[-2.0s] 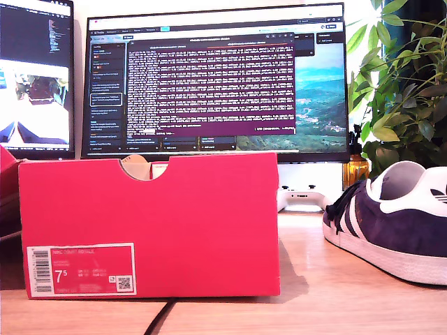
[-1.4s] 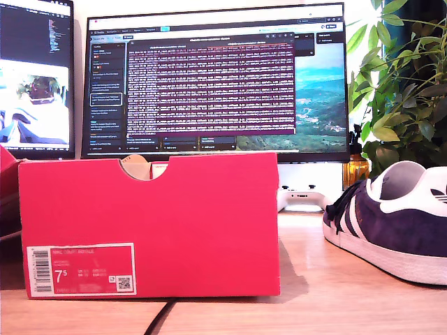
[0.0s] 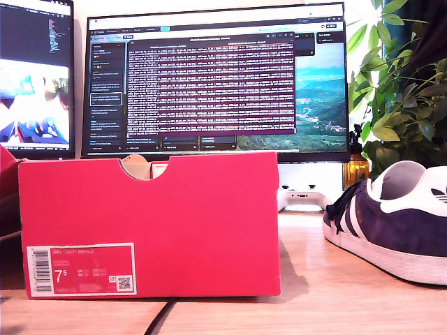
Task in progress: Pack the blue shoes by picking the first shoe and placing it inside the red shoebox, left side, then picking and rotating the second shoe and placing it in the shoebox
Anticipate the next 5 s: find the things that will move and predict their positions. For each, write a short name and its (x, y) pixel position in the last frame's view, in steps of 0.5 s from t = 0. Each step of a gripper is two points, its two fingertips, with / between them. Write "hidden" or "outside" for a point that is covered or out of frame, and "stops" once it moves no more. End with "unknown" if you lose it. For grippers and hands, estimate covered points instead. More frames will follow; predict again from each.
blue sneaker with white stripes: (397, 225) (397, 225) (397, 225) (397, 225) (396, 223) (370, 170) (293, 102) (211, 71) (180, 103) (161, 189) (154, 220)
red shoebox: (148, 226) (147, 224) (142, 216) (142, 219) (142, 223) stops
black robot gripper: (409, 68)/(413, 70) (393, 113)/(404, 117) (370, 168)/(404, 174) (366, 208)/(407, 202) (366, 230)/(391, 220) (335, 168)/(351, 162) (269, 83)/(285, 83) (194, 39)/(210, 42) (156, 70)/(172, 75) (130, 160)/(143, 164) (119, 148)/(147, 165)

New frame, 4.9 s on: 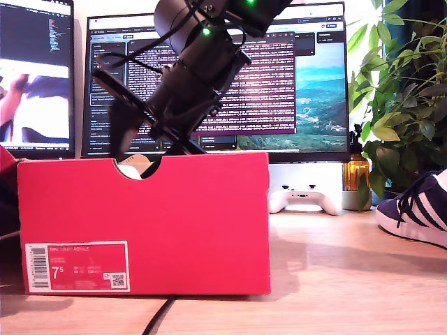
blue sneaker with white stripes: (421, 211) (421, 211) (421, 211) (421, 211) (421, 211) (421, 211) (421, 211) (418, 207) (392, 168) (327, 38) (258, 36)
black robot gripper: (115, 162)/(142, 178) (135, 93)/(170, 112) (249, 87)/(294, 97) outside outside outside outside outside outside outside (295, 35)/(306, 38)

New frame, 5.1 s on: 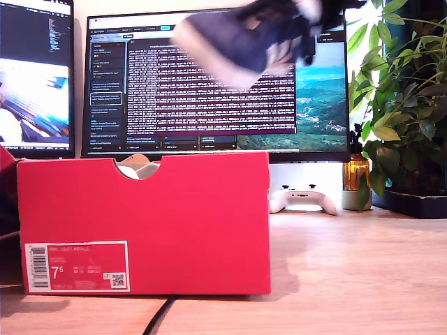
blue sneaker with white stripes: (244, 42) (232, 80) (234, 138) hidden hidden hidden hidden hidden hidden hidden hidden
black robot gripper: (295, 35)/(306, 38) (251, 59)/(263, 63) (236, 127)/(247, 131) (230, 157)/(242, 160) (226, 177)/(239, 180) (222, 197)/(236, 200) (243, 176)/(253, 178) (264, 156)/(270, 156) (273, 148)/(278, 148) (306, 132)/(310, 132) (345, 127)/(349, 127)

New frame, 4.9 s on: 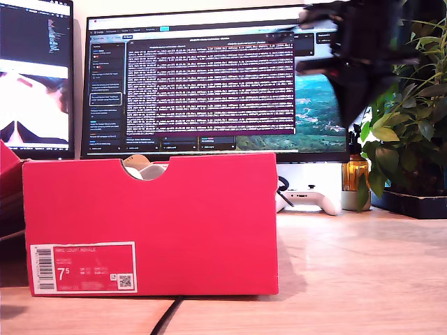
black robot gripper: (344, 128)/(349, 128) (346, 123)/(351, 123) (337, 121)/(341, 121) (327, 93)/(331, 94) (327, 52)/(331, 53) outside outside outside outside outside outside

